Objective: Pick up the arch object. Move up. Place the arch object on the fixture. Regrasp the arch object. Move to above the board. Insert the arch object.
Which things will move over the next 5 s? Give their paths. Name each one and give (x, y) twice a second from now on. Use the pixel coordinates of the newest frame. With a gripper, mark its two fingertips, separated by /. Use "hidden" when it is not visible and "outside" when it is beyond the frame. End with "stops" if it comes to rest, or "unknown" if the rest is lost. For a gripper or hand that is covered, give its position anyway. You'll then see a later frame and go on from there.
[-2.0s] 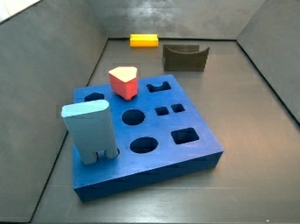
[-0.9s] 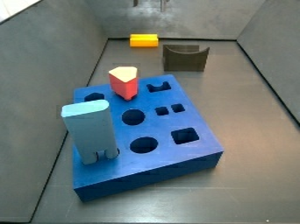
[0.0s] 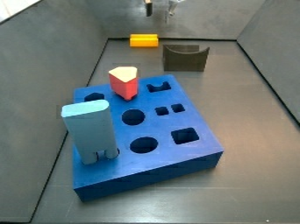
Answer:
yellow arch block: (144, 40) (144, 40) (144, 40) (144, 40) (144, 40) (144, 41) (143, 43) (143, 41) (143, 36) (143, 27) (143, 14)
gripper: (169, 24)/(151, 18) (165, 32)/(154, 23) (157, 36)/(151, 27) (150, 39)/(147, 30) (149, 46)/(148, 36) (148, 52)/(149, 42) (148, 49)/(148, 44) (147, 48)/(147, 44) (148, 46)/(148, 41) (148, 33)/(148, 29) (149, 21)/(149, 18)

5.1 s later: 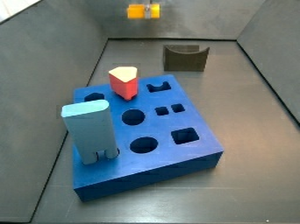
yellow arch block: (143, 11) (143, 0) hidden hidden hidden (180, 1) (183, 2) (190, 2) (190, 6) (188, 26) (187, 46)
gripper: (149, 18)/(149, 14) (149, 2)/outside outside outside outside outside (199, 5)/(184, 8) (199, 6)/(184, 7) (197, 10)/(183, 10) (194, 36)/(181, 35) (193, 55)/(180, 54)

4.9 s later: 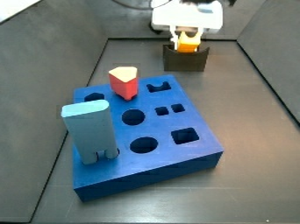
gripper: (193, 53)/(180, 52) (203, 50)/(175, 49) (207, 29)/(177, 28) (211, 16)/(179, 14) (216, 2)/outside (215, 3)/outside (213, 2)/outside outside outside outside (201, 19)/(171, 17)

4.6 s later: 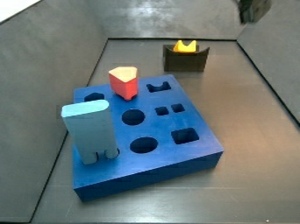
yellow arch block: (184, 50) (184, 50) (184, 50) (184, 50) (183, 50) (183, 31) (183, 12) (183, 0) hidden hidden hidden
gripper: outside (201, 23)/(171, 22) (198, 42)/(170, 42) (198, 50)/(171, 50) (191, 50)/(179, 50) (192, 30)/(179, 30) (195, 6)/(181, 5) outside outside outside outside

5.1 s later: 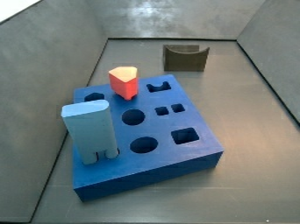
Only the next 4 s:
yellow arch block: hidden (144, 0) (157, 3) (171, 16) (170, 38) (165, 61) (163, 64) (162, 70) (160, 74)
gripper: outside outside outside outside (179, 28)/(160, 30) (174, 55)/(157, 57) (172, 59)/(156, 61) (170, 63)/(153, 64) (169, 78)/(153, 80)

